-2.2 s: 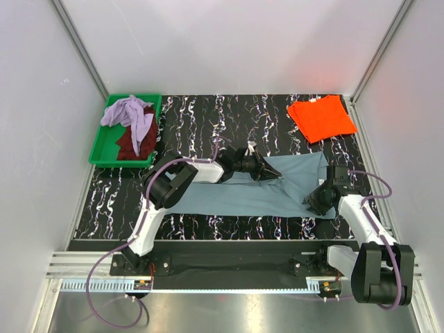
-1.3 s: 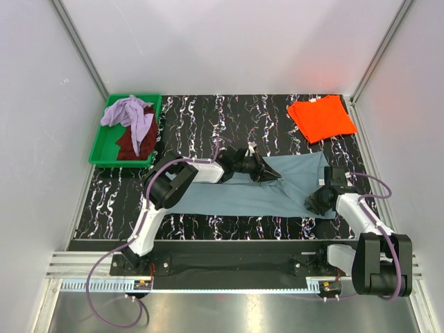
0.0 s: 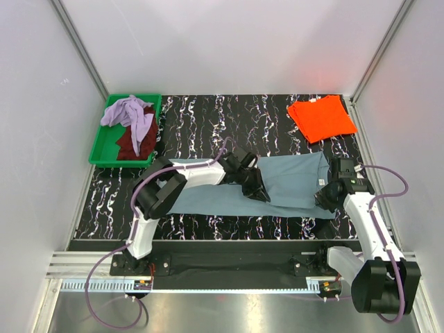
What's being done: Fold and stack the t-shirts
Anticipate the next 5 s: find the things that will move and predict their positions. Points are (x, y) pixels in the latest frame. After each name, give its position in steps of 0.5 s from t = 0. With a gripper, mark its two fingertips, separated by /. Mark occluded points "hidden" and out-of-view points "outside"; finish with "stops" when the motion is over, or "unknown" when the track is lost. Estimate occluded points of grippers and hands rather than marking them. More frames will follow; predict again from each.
robot's left gripper: (268, 200)/(269, 200) (265, 205)/(267, 205) (259, 208)/(267, 206) (231, 181)/(239, 178) (208, 180)/(216, 176) (204, 179)/(213, 174) (208, 170)/(218, 165) (205, 175)/(216, 170) (217, 181)/(228, 177) (216, 184)/(227, 180) (214, 185)/(225, 181)
robot's right gripper: (317, 204)/(317, 204) (316, 207)/(316, 207) (315, 206)/(317, 209) (309, 180)/(316, 186) (310, 168)/(318, 173) (317, 154)/(320, 156) (305, 195)/(305, 195) (311, 195)/(311, 195) (309, 183)/(309, 183) (306, 201)/(306, 201) (310, 198)/(310, 198)

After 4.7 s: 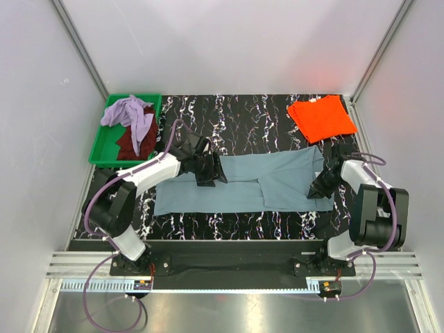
grey-blue t-shirt: (243, 182) (243, 182) (243, 182) (243, 182) (243, 180) (236, 176) (231, 168) (230, 162) (230, 162) (229, 161) (227, 158)
robot's left gripper: (215, 185)/(226, 181) (213, 185)/(224, 181) (209, 184)/(220, 180) (191, 194)/(203, 191) (184, 210)/(195, 206) (180, 219)/(191, 213) (178, 212)/(190, 206) (181, 218)/(193, 212) (186, 222)/(199, 219) (181, 209)/(195, 206) (181, 218)/(195, 215)
robot's right gripper: (308, 197)/(308, 197) (312, 203)/(312, 203) (316, 197)/(317, 198) (309, 178)/(310, 179) (300, 167)/(302, 168) (284, 152)/(286, 153) (270, 137)/(272, 138) (267, 124)/(270, 125) (269, 112)/(274, 114) (273, 140)/(274, 141) (272, 140)/(274, 140)

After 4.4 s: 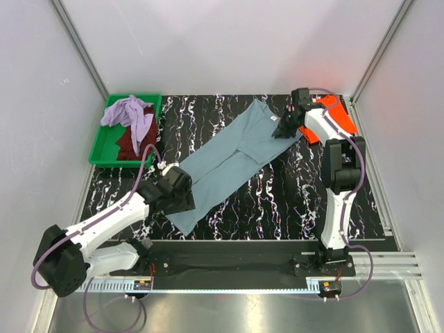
grey-blue t-shirt: (230, 162) (227, 159) (225, 156) (224, 155) (224, 156) (225, 157) (230, 161) (237, 164) stops
robot's left gripper: (179, 210)/(193, 206) (181, 217)/(195, 214) (187, 223)/(201, 221) (199, 211)/(212, 213) (204, 224)/(209, 226) (211, 229)/(211, 229) (225, 232)/(225, 232) (254, 232)/(255, 233) (253, 216)/(263, 218) (209, 172)/(220, 171) (202, 171)/(213, 170)
robot's right gripper: (273, 136)/(275, 137) (273, 141)/(275, 142) (271, 129)/(273, 129) (270, 125)/(273, 126) (269, 137)/(272, 139) (272, 134)/(274, 136) (272, 129)/(274, 131) (266, 121)/(269, 123) (283, 121)/(286, 123) (292, 123)/(292, 123) (297, 125)/(297, 125)

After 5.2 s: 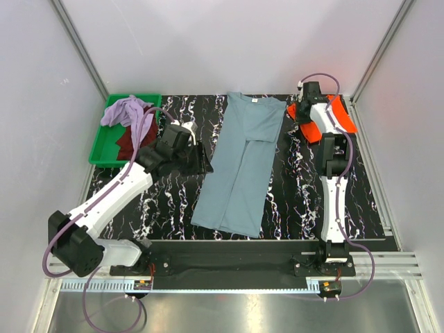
robot's left gripper: (202, 171)/(212, 170) (202, 172)/(213, 170) (187, 170)/(198, 167) (182, 206)/(194, 202) (193, 210)/(195, 210) (195, 221)/(195, 221) (190, 225)/(201, 221) (190, 224)/(201, 220) (188, 225)/(199, 221) (186, 226)/(197, 223) (184, 227)/(195, 224)
robot's right gripper: (299, 124)/(299, 124) (304, 119)/(304, 119) (298, 121)/(298, 121) (272, 126)/(272, 126) (268, 141)/(268, 141) (268, 137)/(268, 137) (268, 141)/(270, 141) (266, 139)/(269, 140) (266, 140)/(270, 141) (266, 139)/(269, 139) (268, 142)/(268, 142)

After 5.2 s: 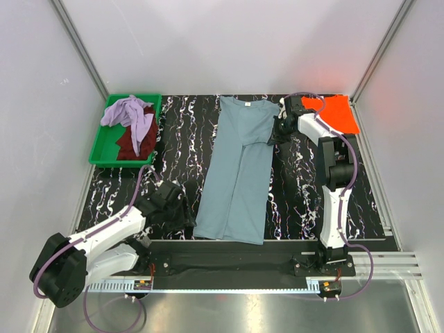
robot's left gripper: (184, 227)/(195, 224) (184, 227)/(195, 224) (182, 228)/(193, 224) (182, 228)/(193, 225) (182, 226)/(195, 222) (187, 226)/(199, 222) (191, 227)/(201, 224) (191, 228)/(202, 224) (187, 228)/(198, 224) (179, 233)/(193, 231) (192, 233)/(205, 230)
robot's right gripper: (269, 144)/(269, 144) (269, 147)/(269, 147) (269, 149)/(269, 149) (269, 149)/(269, 149) (269, 150)/(273, 152) (274, 170)/(286, 176) (267, 216)/(279, 221) (254, 234)/(266, 238) (256, 235)/(265, 239) (266, 237)/(266, 237) (268, 237)/(268, 237)

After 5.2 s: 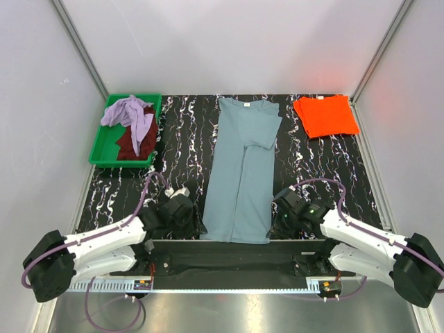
grey-blue t-shirt: (242, 171) (242, 171) (242, 171) (242, 172) (243, 167) (244, 153) (244, 148) (245, 145) stops
robot's left gripper: (195, 234)/(206, 231) (194, 235)/(202, 232) (201, 235)/(202, 235) (202, 236)/(202, 236) (208, 223)/(208, 223) (209, 183)/(209, 183) (212, 155)/(212, 155) (217, 148)/(217, 148) (216, 144)/(216, 144) (216, 139)/(216, 139) (215, 140)/(216, 139)
robot's right gripper: (268, 236)/(268, 236) (268, 236)/(268, 236) (269, 236)/(269, 236) (270, 236)/(270, 236) (269, 224)/(269, 224) (272, 185)/(272, 185) (271, 159)/(271, 159) (274, 153)/(274, 153) (274, 150)/(274, 150) stops

